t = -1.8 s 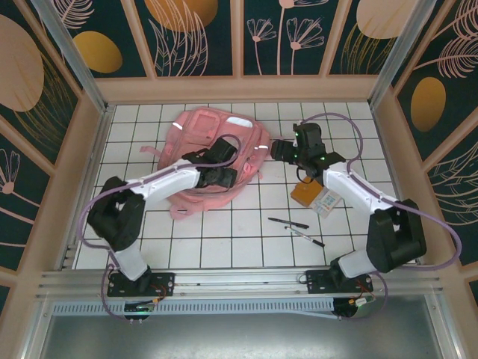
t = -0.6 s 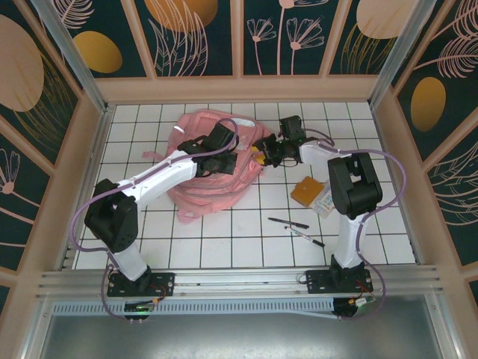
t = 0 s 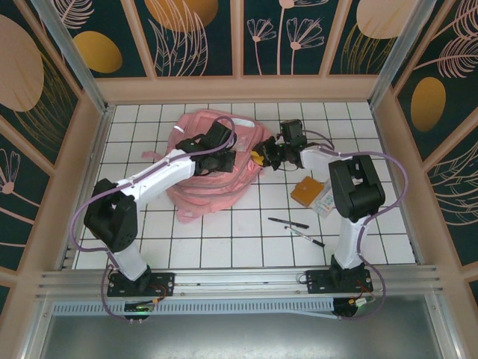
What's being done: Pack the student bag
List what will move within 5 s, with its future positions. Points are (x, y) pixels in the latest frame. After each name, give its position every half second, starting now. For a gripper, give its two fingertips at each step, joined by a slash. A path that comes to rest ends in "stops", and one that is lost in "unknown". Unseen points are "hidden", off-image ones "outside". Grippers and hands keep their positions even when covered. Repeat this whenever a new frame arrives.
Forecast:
robot's left gripper: (225, 161)/(225, 161) (226, 160)/(226, 160) (232, 157)/(235, 158) (218, 172)/(233, 174) (220, 175)/(232, 176) (221, 173)/(230, 173) stops
robot's right gripper: (251, 154)/(253, 158) (259, 153)/(267, 151) (261, 165)/(262, 157) (255, 163)/(256, 154) (254, 158)/(254, 158) (253, 162)/(253, 162) (259, 167)/(260, 160) (254, 159)/(256, 148) (252, 162)/(253, 159) stops

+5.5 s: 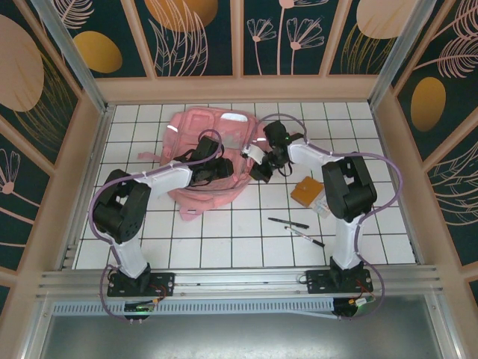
robot's left gripper: (221, 170)/(228, 169) (221, 166)/(227, 163) (208, 170)/(216, 167) (209, 196)/(218, 191) (207, 194)/(216, 189) (205, 196)/(213, 191) (209, 182)/(218, 175) (198, 181)/(210, 172) (196, 178)/(204, 174) (203, 165)/(214, 162) (198, 182)/(206, 179)
robot's right gripper: (250, 176)/(250, 176) (236, 190)/(236, 190) (237, 186)/(237, 177) (232, 180)/(230, 169) (233, 182)/(230, 171) (227, 172)/(227, 172) (220, 154)/(220, 154) (217, 162)/(217, 162) (217, 167)/(217, 167) stops

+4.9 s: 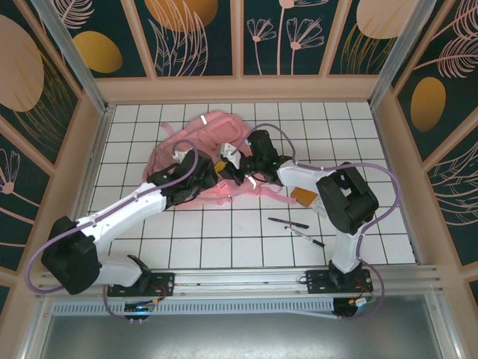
pink backpack: (204, 160) (204, 161) (203, 162) (206, 162) (211, 161) (217, 160) (221, 160) stops
robot's left gripper: (201, 179)/(210, 175) (193, 185)/(203, 181) (193, 178)/(193, 178) (185, 181)/(185, 181) (179, 187)/(179, 187) (189, 187)/(189, 187) (176, 188)/(190, 186) (177, 183)/(192, 185) (183, 182)/(199, 186) (185, 188)/(200, 190) (188, 191)/(200, 192)
robot's right gripper: (215, 171)/(215, 171) (213, 169)/(213, 169) (213, 172)/(213, 172) (213, 177)/(213, 177) (228, 177)/(228, 177) (225, 187)/(225, 172) (208, 197)/(208, 178) (214, 188)/(214, 187) (214, 184)/(214, 184) stops

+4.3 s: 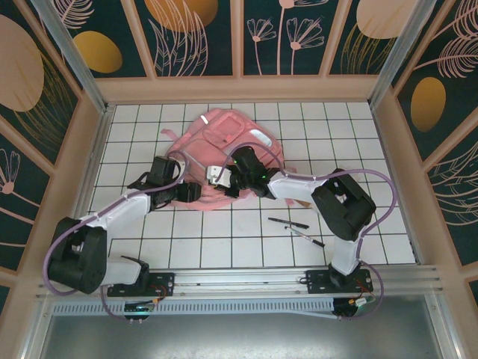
robot's left gripper: (183, 188)/(197, 190) (188, 189)/(202, 190) (192, 193)/(198, 193) (195, 187)/(207, 188) (194, 189)/(206, 188) (198, 183)/(201, 183) (193, 184)/(193, 184) (194, 188)/(194, 188) (188, 182)/(188, 182) (199, 180)/(199, 180) (173, 174)/(189, 182)
robot's right gripper: (213, 184)/(213, 184) (213, 184)/(213, 184) (214, 184)/(214, 184) (217, 174)/(217, 174) (217, 167)/(217, 167) (217, 167)/(217, 167) (221, 170)/(221, 170) (228, 173)/(228, 173) (230, 179)/(229, 171) (220, 186)/(221, 174) (225, 193)/(225, 181)

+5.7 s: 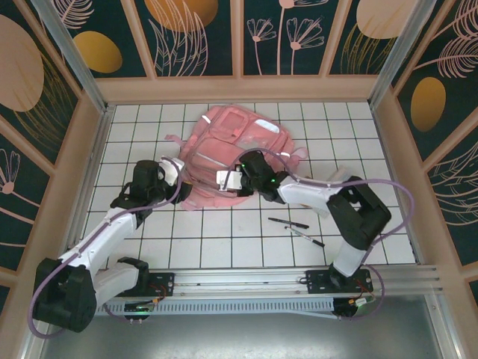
pink backpack: (235, 157) (241, 162) (241, 164) (240, 167) (240, 168) (239, 169) (237, 170) stops
robot's left gripper: (173, 175)/(188, 183) (189, 172)/(201, 183) (199, 182)/(204, 190) (202, 180)/(206, 188) (206, 180)/(209, 192) (205, 183)/(207, 190) (205, 186)/(205, 186) (203, 187)/(204, 192) (201, 187)/(203, 191) (200, 189)/(200, 189) (199, 192)/(199, 192)
robot's right gripper: (231, 178)/(231, 178) (241, 165)/(241, 165) (239, 167)/(239, 167) (241, 172)/(241, 172) stops

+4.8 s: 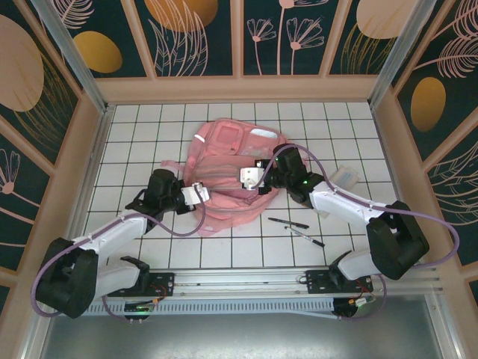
pink backpack: (235, 173) (234, 172) (235, 171) (238, 170) (240, 171) (240, 175) (240, 178) (247, 174) stops
robot's left gripper: (200, 191)/(200, 191) (194, 186)/(194, 186) (188, 191)/(188, 191) (178, 186)/(178, 186) (181, 186)/(183, 188) (181, 179)/(186, 186) (188, 162)/(193, 165) (202, 187)/(205, 193) (207, 188)/(208, 194) (210, 188)/(211, 193) (211, 194)/(212, 200)
robot's right gripper: (241, 175)/(241, 175) (244, 175)/(244, 175) (246, 172)/(246, 172) (246, 177)/(246, 171) (223, 194)/(222, 172) (224, 187)/(224, 186) (236, 183)/(236, 182) (246, 171)/(246, 170) (243, 175)/(243, 174) stops

